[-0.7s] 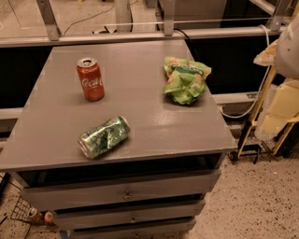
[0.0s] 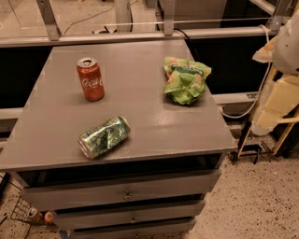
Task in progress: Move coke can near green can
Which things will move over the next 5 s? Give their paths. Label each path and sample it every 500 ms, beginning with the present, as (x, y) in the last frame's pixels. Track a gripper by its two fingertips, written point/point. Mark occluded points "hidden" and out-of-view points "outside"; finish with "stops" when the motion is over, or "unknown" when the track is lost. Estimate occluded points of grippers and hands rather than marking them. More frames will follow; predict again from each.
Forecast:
robot gripper with yellow fingers: (257, 132)/(255, 58) (223, 107)/(234, 43) (202, 95)/(219, 37) (188, 91)/(207, 34) (160, 85)/(180, 32) (126, 89)/(147, 38) (112, 90)/(133, 41) (105, 89)/(125, 42) (92, 88)/(112, 44) (79, 86)/(100, 48) (73, 84)/(93, 53)

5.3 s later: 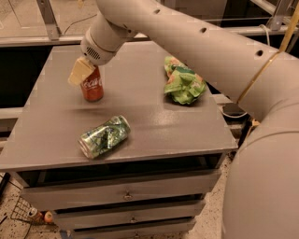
red Coca-Cola can: (90, 80) (93, 79) (92, 83) (89, 90) (85, 97) (89, 106) (91, 109) stops
robot gripper with yellow fingers: (71, 83)/(90, 57) (80, 78)/(94, 62) (79, 82)/(94, 67) (75, 88)/(90, 74) (71, 95)/(87, 80) (74, 104)/(90, 88) (76, 108)/(93, 92) (78, 110)/(94, 94) (78, 111)/(95, 95) (76, 111)/(95, 92) (71, 112)/(94, 85)

